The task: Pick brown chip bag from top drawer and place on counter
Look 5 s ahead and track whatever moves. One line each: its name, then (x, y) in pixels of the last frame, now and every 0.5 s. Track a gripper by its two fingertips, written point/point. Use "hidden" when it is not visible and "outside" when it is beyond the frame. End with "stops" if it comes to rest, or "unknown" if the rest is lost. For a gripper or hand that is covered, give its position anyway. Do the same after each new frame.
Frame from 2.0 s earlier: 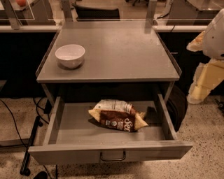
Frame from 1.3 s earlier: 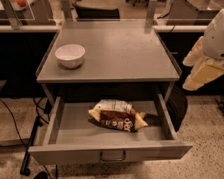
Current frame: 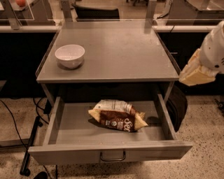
robot gripper: (181, 81)/(180, 77) (174, 85)/(173, 81) (167, 89)/(167, 85) (160, 92)/(160, 88) (152, 95)/(152, 92) (143, 100)/(143, 96) (138, 103)/(139, 100) (134, 105)/(134, 102) (129, 108)/(129, 105) (126, 109)/(127, 105) (122, 117)/(129, 99)

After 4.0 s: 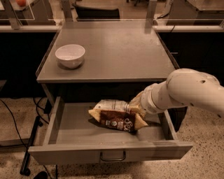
robot gripper: (129, 108)/(129, 105) (126, 109)/(127, 105) (122, 117)/(129, 99) (119, 126)/(131, 94) (118, 128)/(131, 97) (118, 129)/(130, 100) (117, 131)/(129, 102) (119, 125)/(127, 109) (119, 122)/(126, 111) (120, 121)/(126, 112) (122, 120)/(128, 112)

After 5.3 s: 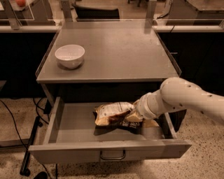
brown chip bag: (125, 116) (130, 111) (133, 106) (133, 98) (138, 84) (141, 61) (137, 42) (131, 44) (124, 46) (123, 49) (122, 52)
robot gripper: (126, 119)/(131, 110) (132, 114)/(137, 105) (136, 109)/(141, 99) (136, 101)/(140, 91) (139, 86)/(143, 75) (141, 64)/(145, 53) (139, 45)/(143, 35) (133, 47)/(138, 38) (126, 49)/(132, 40) (125, 53)/(130, 44) (123, 56)/(129, 47)

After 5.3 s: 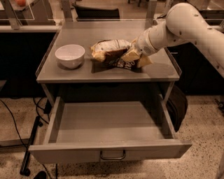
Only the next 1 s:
robot gripper: (122, 58)/(128, 49) (122, 64)/(131, 44) (121, 70)/(134, 38)

